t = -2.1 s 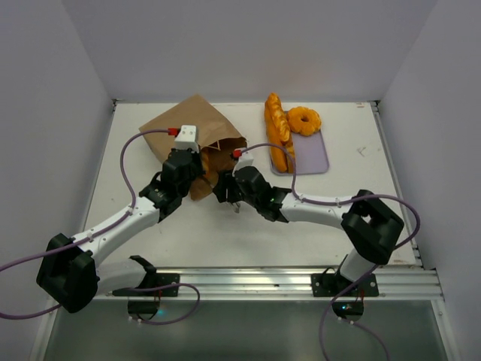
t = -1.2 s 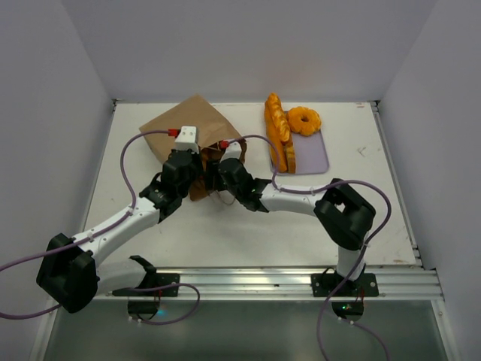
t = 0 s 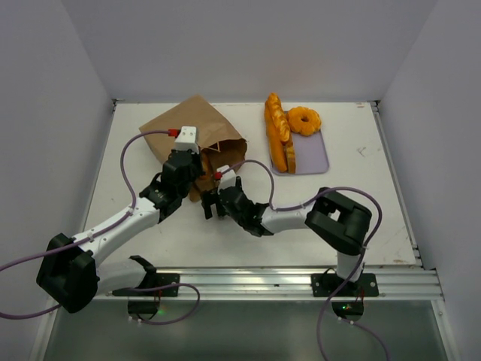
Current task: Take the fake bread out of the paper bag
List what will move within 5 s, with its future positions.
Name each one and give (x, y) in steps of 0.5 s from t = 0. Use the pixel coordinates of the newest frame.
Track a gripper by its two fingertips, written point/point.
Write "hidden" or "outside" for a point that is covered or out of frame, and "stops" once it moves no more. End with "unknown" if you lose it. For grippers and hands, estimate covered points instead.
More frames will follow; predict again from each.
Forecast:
short striped bread loaf: (202, 161) (202, 161) (202, 161) (203, 161) (204, 162) (205, 162) (208, 164) (212, 166) (215, 165) (225, 164) (243, 157)
metal tongs: (211, 185) (210, 185) (210, 185) (211, 185) (212, 186) (213, 187) (217, 189) (225, 192) (234, 192) (246, 191) (264, 187)
robot's right gripper: (203, 203)/(225, 192) (198, 197)/(221, 187) (199, 199)/(221, 188) (204, 200)/(221, 192) (208, 198)/(219, 193) (211, 197)/(222, 192) (217, 196)/(227, 191) (225, 201)/(235, 197) (233, 204)/(243, 199) (246, 207)/(256, 202) (265, 208)/(275, 203)

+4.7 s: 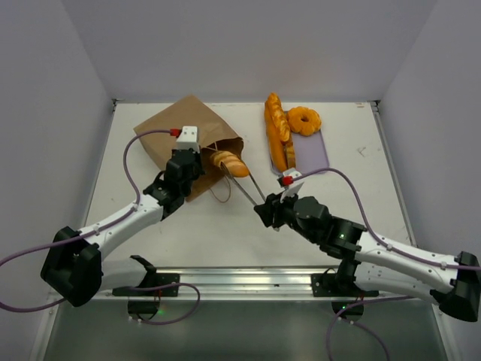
brown paper bag: (189, 143) (186, 144) (183, 146) (185, 150) (190, 155) (200, 158) (203, 156) (197, 150) (192, 147) stops
short striped bread loaf: (229, 163) (253, 153) (277, 142) (294, 129) (298, 122) (298, 120) (305, 121) (301, 124) (296, 127) (296, 130) (300, 136)
metal tongs: (252, 191) (272, 184) (293, 177) (302, 163) (301, 153) (300, 150) (306, 149) (304, 152) (300, 155) stops
robot's left gripper: (197, 153)/(197, 153) (197, 151)/(197, 151) (194, 154)/(194, 154) (193, 154)/(193, 154) (197, 163)/(197, 163) (207, 166)/(207, 166) (204, 166)/(204, 166) (202, 157)/(202, 157) (192, 153)/(209, 155) (187, 151)/(214, 156) (187, 149)/(214, 154)
robot's right gripper: (255, 207)/(265, 201) (273, 210)/(283, 205) (294, 195)/(306, 191) (296, 173)/(309, 171) (297, 162)/(308, 163) (294, 159)/(305, 161) (301, 157)/(311, 160) (298, 160)/(307, 162) (295, 164)/(305, 166) (296, 166)/(305, 169) (295, 169)/(307, 172)

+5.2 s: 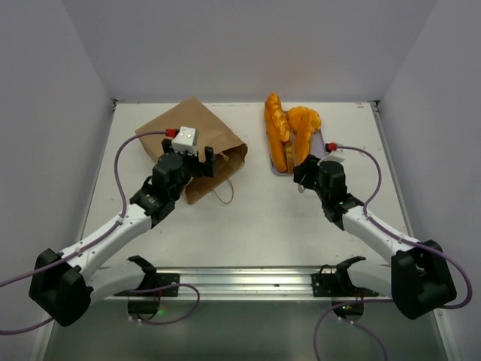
short striped bread loaf: (304, 138) (313, 138) (311, 140) (311, 145) stops
metal tongs: (301, 159) (295, 161) (275, 170) (271, 187) (269, 196) (267, 197) stops
robot's left gripper: (187, 149)/(214, 154) (187, 147)/(214, 153) (183, 149)/(210, 154) (175, 164)/(202, 168) (172, 169)/(199, 173) (170, 171)/(197, 175) (170, 172)/(196, 176) (170, 172)/(196, 176) (168, 175)/(194, 179) stops
robot's right gripper: (295, 168)/(307, 171) (298, 164)/(306, 166) (277, 182)/(285, 180) (272, 202)/(280, 200) (270, 210)/(278, 209) (265, 211)/(276, 209) (263, 211)/(279, 208) (263, 202)/(288, 198) (280, 183)/(308, 180) stops

